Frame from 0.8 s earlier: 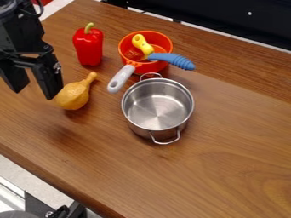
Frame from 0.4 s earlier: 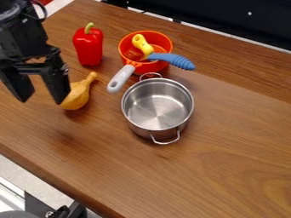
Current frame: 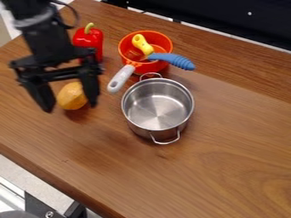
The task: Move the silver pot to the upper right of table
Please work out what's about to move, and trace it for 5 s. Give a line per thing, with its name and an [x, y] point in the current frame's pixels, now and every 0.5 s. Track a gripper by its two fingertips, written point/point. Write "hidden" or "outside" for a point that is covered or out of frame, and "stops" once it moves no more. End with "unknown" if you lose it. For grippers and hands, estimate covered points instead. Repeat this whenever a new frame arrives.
silver pot: [157, 108] [157, 108] [157, 108] [157, 108] [157, 108] [170, 113] [197, 107] [247, 93] [271, 70] [258, 66] [248, 65]
black robot gripper: [49, 112]/[93, 106] [88, 129]/[131, 118] [113, 140]/[152, 125] [118, 140]/[149, 127] [122, 139]/[145, 129] [133, 129]/[142, 125] [158, 115]/[166, 112] [213, 100]/[222, 96] [242, 76]/[251, 72] [230, 74]/[240, 70] [218, 70]/[231, 66]

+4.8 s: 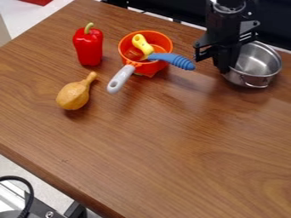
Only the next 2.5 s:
silver pot: [250, 64] [246, 65] [242, 66] [240, 67] stops
black robot gripper: [223, 73]/[232, 69] [211, 66]/[230, 60] [199, 60]/[227, 51] [184, 59]/[221, 48] [160, 79]/[203, 71] [140, 95]/[188, 90]

